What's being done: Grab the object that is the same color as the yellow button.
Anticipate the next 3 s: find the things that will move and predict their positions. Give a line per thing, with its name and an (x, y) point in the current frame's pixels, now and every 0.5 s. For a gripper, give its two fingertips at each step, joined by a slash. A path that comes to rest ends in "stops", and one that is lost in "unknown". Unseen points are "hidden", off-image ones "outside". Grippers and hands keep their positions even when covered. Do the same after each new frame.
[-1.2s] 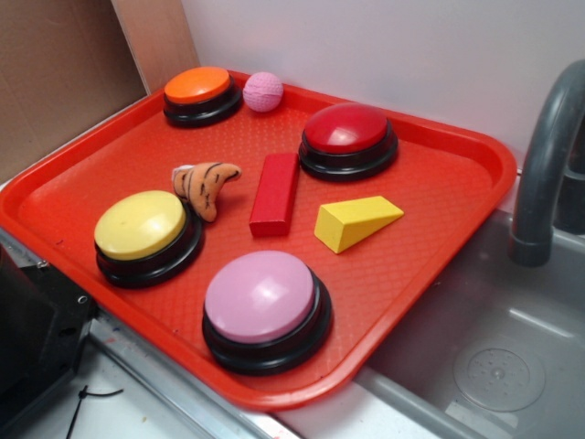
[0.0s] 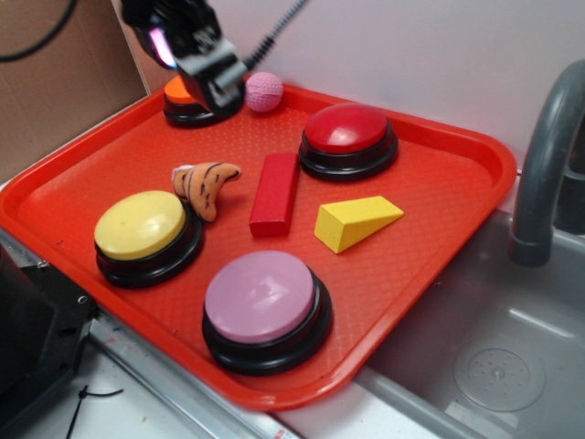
yellow wedge block: (355, 221) (355, 221) (355, 221) (355, 218) (356, 213) (297, 144) (237, 75)
robot's right gripper: (191, 73)/(234, 104) (275, 149)/(322, 177) (309, 198)/(355, 232) (327, 221)/(372, 260) (335, 211)/(376, 239) (312, 209)/(346, 233) (225, 86)/(260, 110)

